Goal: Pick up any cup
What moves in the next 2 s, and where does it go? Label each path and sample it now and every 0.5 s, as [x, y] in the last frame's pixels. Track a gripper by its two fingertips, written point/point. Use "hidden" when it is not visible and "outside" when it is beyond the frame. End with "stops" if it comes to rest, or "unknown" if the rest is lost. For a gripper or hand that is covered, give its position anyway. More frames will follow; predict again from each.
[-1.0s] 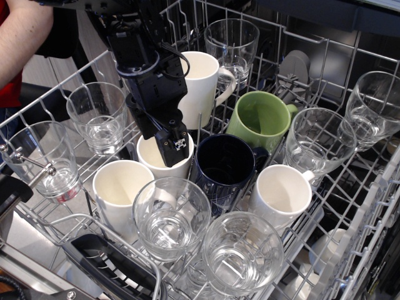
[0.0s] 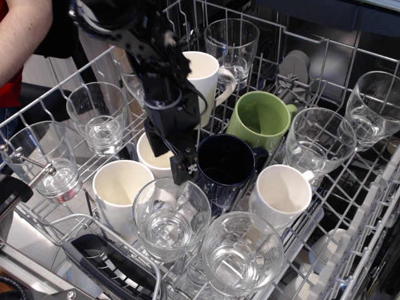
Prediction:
clear drinking glass: [171, 219] [171, 219] [171, 219] [173, 214] [178, 206]
black robot gripper: [182, 182]/[159, 155] [179, 201]/[159, 174] [181, 216]/[166, 193] [178, 201]/[172, 195] [168, 187]/[164, 181]

